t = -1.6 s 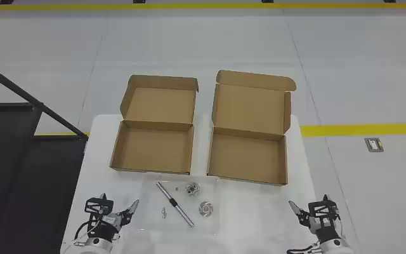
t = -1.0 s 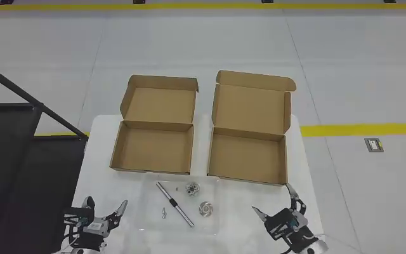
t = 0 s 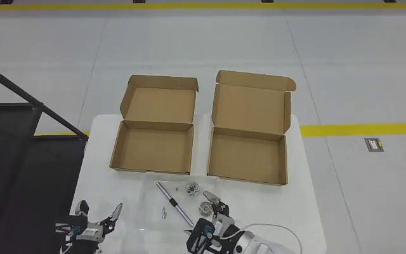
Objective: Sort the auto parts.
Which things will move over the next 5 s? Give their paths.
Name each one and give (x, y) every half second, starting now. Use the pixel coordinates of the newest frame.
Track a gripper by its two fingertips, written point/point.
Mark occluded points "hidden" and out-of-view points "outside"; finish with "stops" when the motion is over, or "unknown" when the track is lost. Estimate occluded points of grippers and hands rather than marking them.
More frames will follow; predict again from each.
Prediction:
cylindrical metal hub: (192, 189) (192, 189) (192, 189) (192, 189) (192, 189) (190, 190) (184, 191) (182, 181) (206, 154) (225, 139) (234, 142)
robot's right gripper: (184, 234)/(208, 189) (169, 224)/(193, 184) (168, 222)/(191, 185) (175, 210)/(200, 181) (178, 204)/(201, 180) (180, 198)/(198, 180) (170, 194)/(179, 181) (172, 194)/(181, 180) (195, 151)/(209, 142) (221, 137)/(234, 133) (228, 144)/(240, 141)

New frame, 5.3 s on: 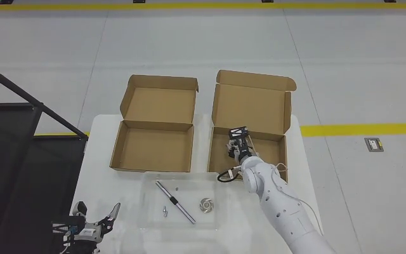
round metal impeller: (206, 205) (206, 205) hidden hidden hidden hidden hidden hidden hidden (193, 183) (199, 171)
robot's right gripper: (225, 145)/(243, 141) (212, 149)/(244, 139) (182, 208)/(206, 174) (181, 216)/(203, 179) (190, 214)/(208, 183) (199, 211)/(209, 194) (203, 213)/(213, 197) (205, 211)/(211, 201) (201, 202)/(204, 196) (189, 181)/(193, 176) (190, 178)/(194, 171)

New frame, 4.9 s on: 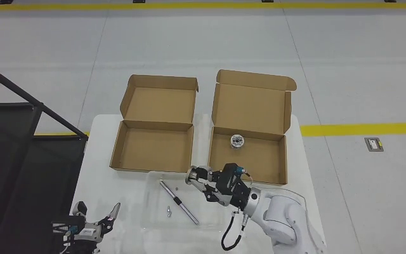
round metal impeller: (192, 175) (224, 153) (235, 153) (240, 159) (246, 164) stops
robot's left gripper: (78, 203)/(122, 205) (78, 203)/(122, 205) (78, 203)/(122, 205) (78, 203)/(122, 205) (77, 202)/(121, 203) (74, 184)/(124, 203) (114, 171)/(142, 206) (115, 171)/(142, 207) (150, 189)/(139, 224) (162, 199)/(142, 229) (173, 203)/(147, 227)
robot's right gripper: (190, 178)/(194, 171) (222, 147)/(228, 144) (242, 155)/(247, 153) (244, 161)/(249, 160) (228, 161)/(257, 154) (205, 164)/(240, 143) (197, 229)/(218, 177) (194, 229)/(216, 177) outside/(194, 192) outside/(202, 192) outside/(202, 192)

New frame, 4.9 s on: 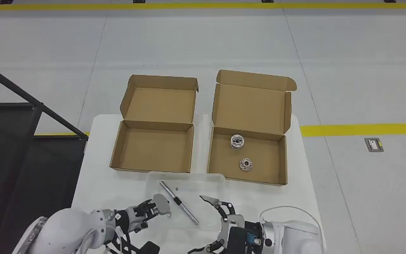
metal shaft with black band: (179, 203) (179, 203) (179, 203) (179, 203) (179, 203) (179, 203) (179, 203) (179, 202) (181, 201) (182, 196) (180, 190)
robot's left gripper: (170, 201)/(146, 227) (178, 200)/(153, 223) (187, 194)/(159, 217) (193, 189)/(164, 215) (191, 189)/(169, 210) (189, 195)/(175, 208) (187, 197)/(175, 207) (184, 199)/(176, 207) (182, 200)/(182, 201) (190, 198)/(189, 199) (179, 186)/(179, 187)
robot's right gripper: outside/(202, 192) outside/(202, 192) outside/(202, 192) (191, 253)/(208, 187) (222, 237)/(249, 177) (231, 241)/(259, 182) (231, 242)/(259, 182) (233, 244)/(261, 184) (232, 247)/(260, 186) (222, 245)/(248, 183) (207, 248)/(230, 185)

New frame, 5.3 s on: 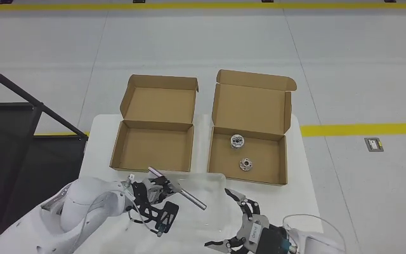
metal shaft with black band: (177, 188) (157, 156) (140, 149) (140, 144) (142, 143) (151, 145) (151, 147) stops
robot's left gripper: (180, 187)/(179, 188) (163, 154)/(164, 156) (145, 152)/(146, 153) (147, 142)/(147, 144) (147, 140)/(148, 141) (155, 141)/(155, 142) (153, 146)/(153, 147) (149, 130)/(158, 152) (164, 121)/(171, 156) (176, 152)/(174, 193) (180, 169)/(174, 211)

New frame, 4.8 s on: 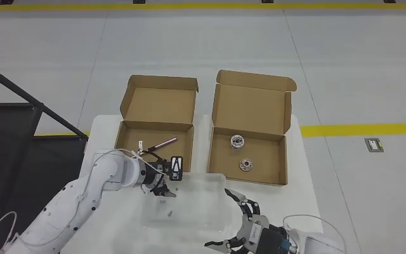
small silver bolt: (162, 202) hidden hidden hidden hidden hidden hidden hidden (174, 179) (164, 163) (158, 149)
robot's left gripper: (177, 158)/(175, 199) (174, 183)/(169, 225) (168, 181)/(167, 221) (161, 191)/(161, 212) (164, 191)/(163, 210) (165, 193)/(165, 208) (166, 201)/(166, 202) (174, 190)/(174, 190) (172, 182)/(172, 183) (166, 155)/(167, 156) (161, 147)/(161, 147)

